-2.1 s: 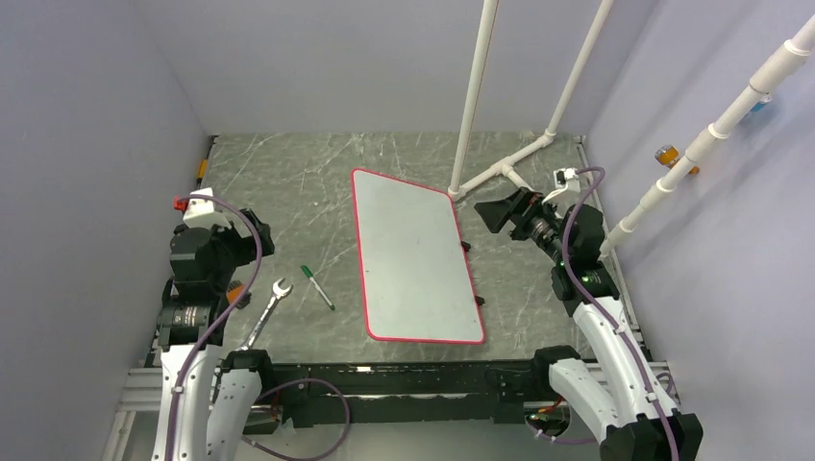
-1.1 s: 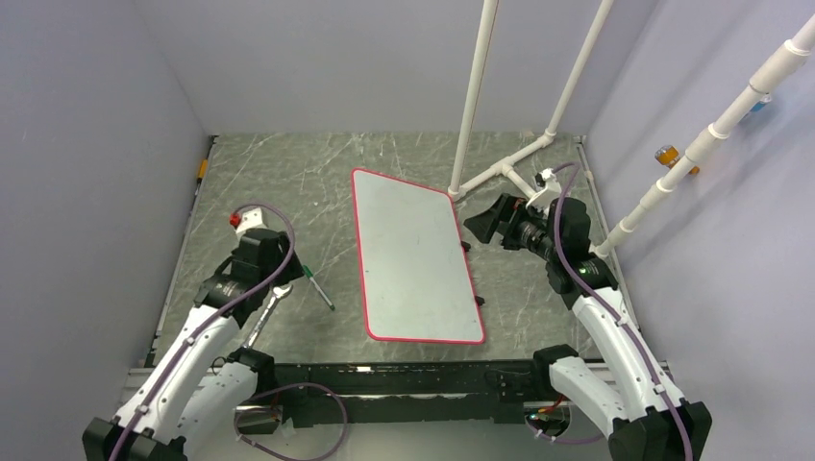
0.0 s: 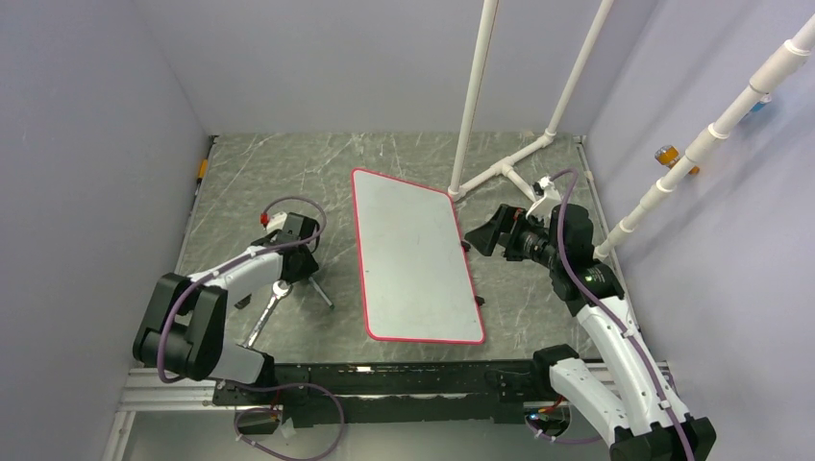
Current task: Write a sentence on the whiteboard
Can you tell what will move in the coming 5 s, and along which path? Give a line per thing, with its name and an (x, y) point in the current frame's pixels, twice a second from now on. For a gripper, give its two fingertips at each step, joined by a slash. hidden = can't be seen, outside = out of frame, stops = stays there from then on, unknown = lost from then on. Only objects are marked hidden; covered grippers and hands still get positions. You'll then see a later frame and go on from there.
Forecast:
white marker pen: (320, 289) (313, 288) (304, 260) (312, 236) (334, 224) (341, 219) (339, 219) (331, 222) (332, 221) (343, 220) (363, 227)
green marker cap: (307, 271) (306, 270) (294, 242) (295, 214) (314, 203) (320, 201) (317, 200) (309, 200) (311, 197) (323, 198) (344, 208)
robot's left gripper: (297, 275)/(308, 269) (305, 264)/(305, 264) (290, 229)/(290, 229) (289, 205)/(289, 205) (314, 194)/(314, 194) (316, 191)/(316, 191) (312, 192)/(312, 192) (302, 194)/(302, 194) (307, 188)/(307, 188) (300, 199)/(316, 182) (293, 203)/(330, 222)
robot's right gripper: (467, 235)/(495, 237) (468, 232)/(496, 234) (462, 224)/(485, 220) (434, 226)/(452, 209) (394, 229)/(415, 208) (359, 219)/(386, 199) (350, 211)/(370, 195) (331, 214)/(351, 197) (325, 238)/(344, 226) (336, 239)/(337, 238) (379, 246)/(380, 245)

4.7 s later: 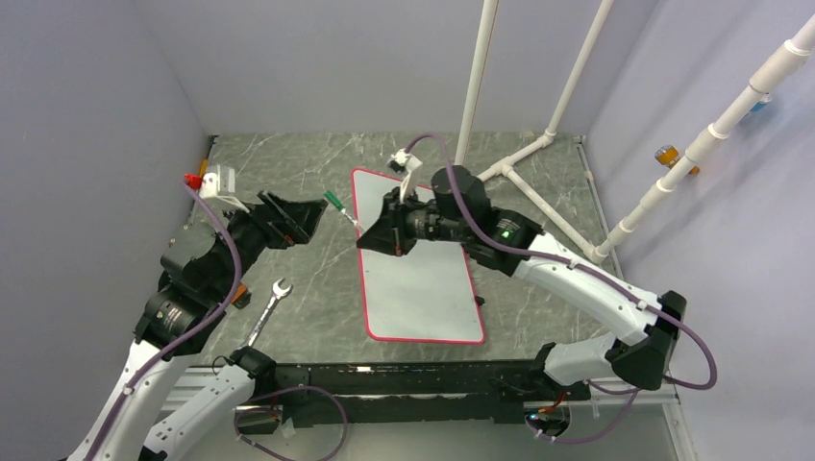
white marker pen: (353, 220) (373, 233) (367, 239) (368, 245) (373, 249) (379, 253) (383, 249) (384, 234) (381, 220) (380, 226) (380, 228)
green marker cap: (334, 200) (354, 215) (349, 225) (349, 232) (354, 238) (359, 243) (361, 244) (361, 233) hidden hidden hidden
robot's left gripper: (293, 201)/(324, 199) (302, 202)/(335, 239) (325, 207)/(340, 250) (367, 227)/(367, 250) (360, 230)/(360, 242) (364, 238)/(364, 241) (365, 245)/(365, 245) (364, 232)/(364, 232) (369, 223)/(369, 223) stops
robot's right gripper: (359, 242)/(361, 240) (384, 255)/(385, 254) (379, 264)/(380, 263) (379, 266)/(380, 265) (389, 271)/(390, 270) (389, 271)/(391, 270) (385, 248)/(409, 234) (394, 217)/(417, 207) (384, 214)/(403, 206) (378, 220)/(390, 214) (377, 229)/(388, 223)

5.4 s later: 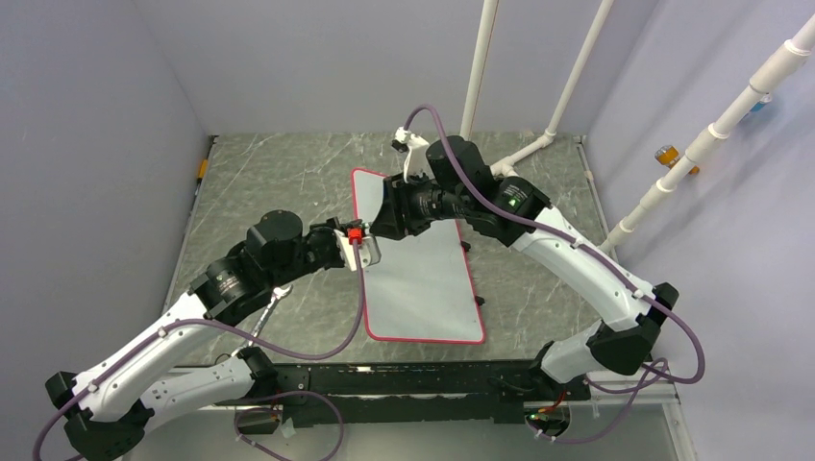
white marker pen: (381, 229) (382, 227) (383, 225) (382, 224) (381, 224) (381, 224) (382, 224) (389, 225) (401, 224) (421, 224) (442, 229)
green marker cap: hidden hidden hidden hidden hidden hidden hidden (367, 226) (378, 225) (371, 219) (352, 211)
robot's left gripper: (363, 225)/(363, 225) (365, 224)/(365, 224) (363, 223)/(364, 223) (362, 222)/(362, 223) (360, 225)/(360, 226) (360, 226)/(360, 227) (360, 227)/(360, 227) (371, 222)/(371, 222) (378, 222)/(378, 223) (373, 218)/(373, 218) (351, 209)/(352, 209)
robot's right gripper: (371, 231)/(382, 225) (370, 229)/(381, 223) (370, 225)/(378, 221) (371, 222)/(375, 220) (371, 223)/(374, 222) (370, 222)/(377, 219) (371, 222)/(373, 221) (386, 219)/(388, 218) (395, 221)/(397, 220) (420, 222)/(423, 221) (447, 226)/(449, 225)

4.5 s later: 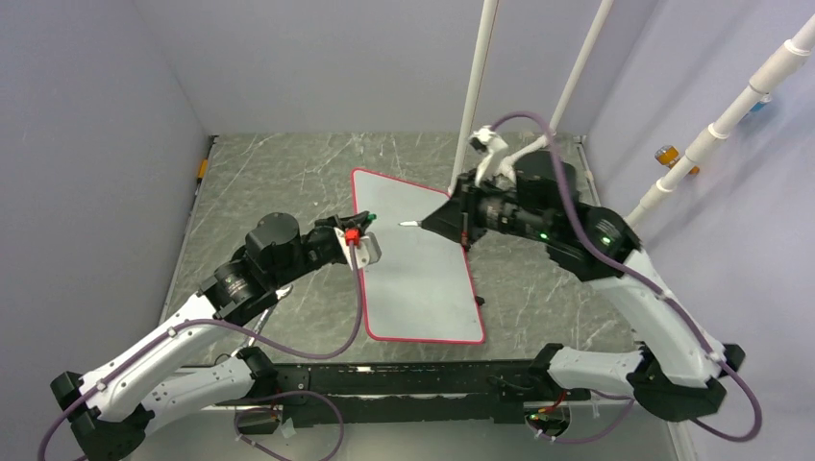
white marker pen: (424, 224) (443, 229) (446, 235) (448, 239) (450, 241) (455, 238) (487, 220) (531, 208) (559, 207) stops
green marker cap: (368, 218) (350, 210) (307, 235) hidden hidden hidden (307, 304) (307, 304) (307, 304) (307, 304) hidden
robot's left gripper: (370, 217)/(371, 218) (350, 208)/(350, 209) (307, 231)/(307, 231) (292, 281)/(292, 281) (291, 300)/(293, 299) (283, 308)/(297, 298) (260, 251)/(292, 239) (359, 242)/(387, 246) (450, 266)/(465, 271) (472, 282)/(482, 286) (480, 297)/(484, 299)
robot's right gripper: (424, 223)/(427, 221) (447, 227)/(449, 225) (448, 233)/(451, 231) (449, 239)/(451, 238) (448, 238)/(450, 237) (449, 237)/(452, 236) (473, 218)/(476, 217) (539, 203)/(542, 203) (564, 203)/(567, 203) (567, 208)/(570, 208) (562, 210)/(566, 210)

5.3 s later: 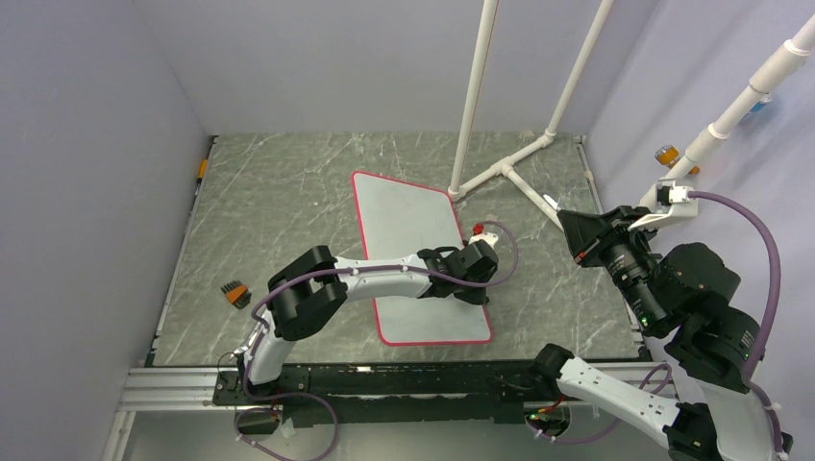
white marker pen: (560, 213) (557, 213) (549, 214) (544, 213) (541, 213) (539, 214) (534, 216) (525, 217) (516, 217) stops
red-framed whiteboard: (419, 261) (409, 258) (391, 251) (378, 243) stops
robot's left gripper: (481, 297)/(484, 298) (460, 303)/(462, 305) (425, 307)/(428, 309) (397, 302)/(399, 304) (382, 300)/(387, 304) (381, 285)/(389, 293) (351, 225)/(376, 240) (307, 182)/(330, 186) (319, 193)/(328, 189) (330, 196)/(336, 193) (337, 205)/(340, 203)
robot's right gripper: (562, 210)/(565, 210) (558, 209)/(561, 209) (552, 210)/(555, 210) (545, 210)/(549, 211) (542, 210)/(545, 210) (542, 210)/(545, 210) (534, 213)/(537, 213) (527, 215)/(530, 215) (516, 215)/(519, 215) stops

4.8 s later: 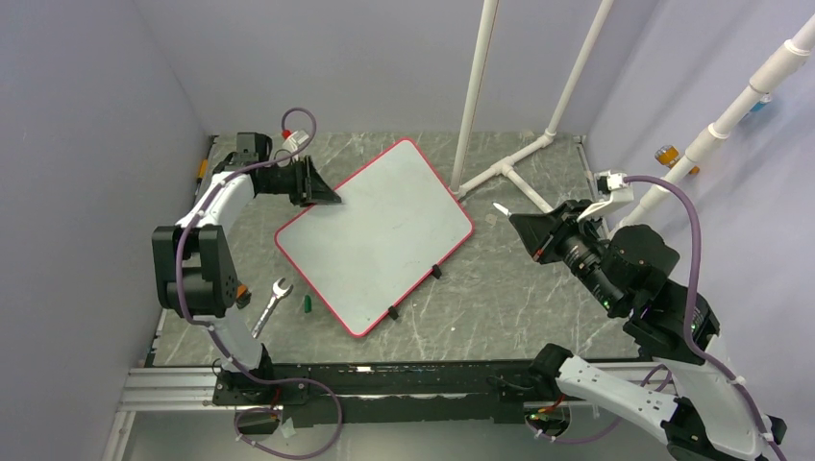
white marker pen: (512, 216) (513, 217) (513, 218) (502, 224) (476, 237) (440, 248) (395, 260) (361, 264) (336, 256) (327, 257) (326, 257)
robot's left gripper: (336, 201)/(340, 199) (341, 205)/(342, 204) (346, 203)/(346, 203) (356, 202)/(356, 202) stops
robot's right gripper: (513, 215)/(516, 214) (516, 216)/(518, 215) (515, 216)/(518, 216) (508, 225)/(511, 225) (478, 240)/(481, 239) (442, 247)/(444, 245) (394, 260)/(395, 258) (354, 255)/(355, 253) (333, 255)/(334, 253) (324, 257)/(325, 255) (324, 255)/(326, 253)

